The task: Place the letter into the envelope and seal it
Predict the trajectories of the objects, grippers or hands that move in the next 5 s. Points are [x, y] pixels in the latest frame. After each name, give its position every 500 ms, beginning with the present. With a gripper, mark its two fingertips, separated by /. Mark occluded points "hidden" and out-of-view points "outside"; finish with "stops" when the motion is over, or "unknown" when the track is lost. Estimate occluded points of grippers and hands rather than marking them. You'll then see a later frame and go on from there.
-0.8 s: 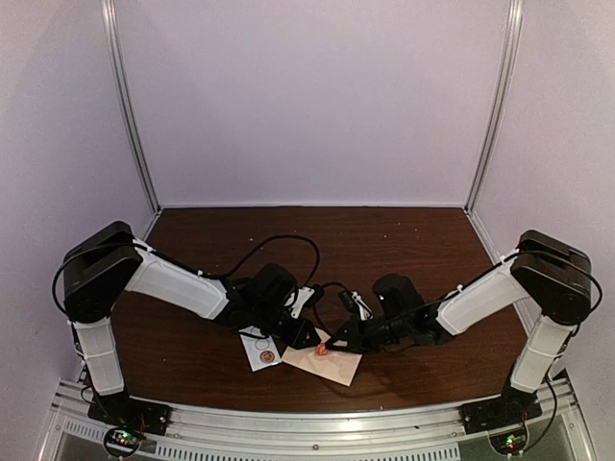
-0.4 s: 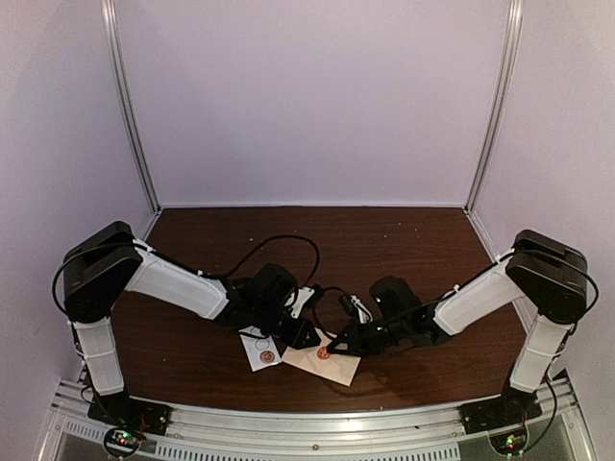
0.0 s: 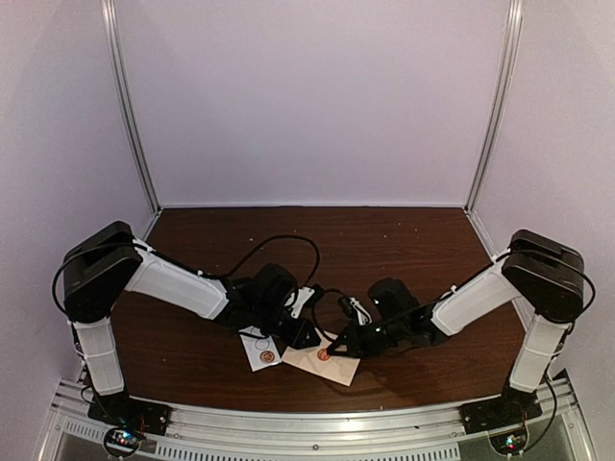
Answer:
robot's left gripper: [314, 341]/[319, 343] [312, 340]/[318, 342] [318, 339]/[321, 341] [322, 350]/[325, 351] stops
robot's right gripper: [328, 352]/[328, 352] [328, 352]/[328, 352] [327, 352]/[328, 352] [327, 352]/[327, 352] [327, 352]/[328, 352] [340, 316]/[348, 318] [335, 333]/[336, 333] [327, 347]/[327, 347] stops

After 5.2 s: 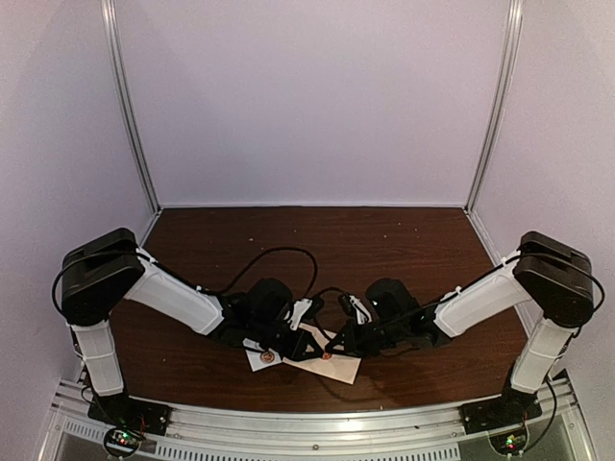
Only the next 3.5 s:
robot's left gripper: [319, 353]/[322, 354] [319, 353]/[322, 354] [318, 354]/[321, 355] [318, 353]/[321, 354] [301, 307]/[318, 313] [229, 245]/[253, 245] [116, 263]/[144, 252] [115, 258]/[146, 253]
robot's right gripper: [326, 350]/[326, 350] [324, 355]/[324, 355] [323, 357]/[323, 357] [325, 366]/[325, 366] [325, 328]/[341, 328] [371, 254]/[404, 255] [470, 232]/[501, 241] [474, 249]/[506, 255]

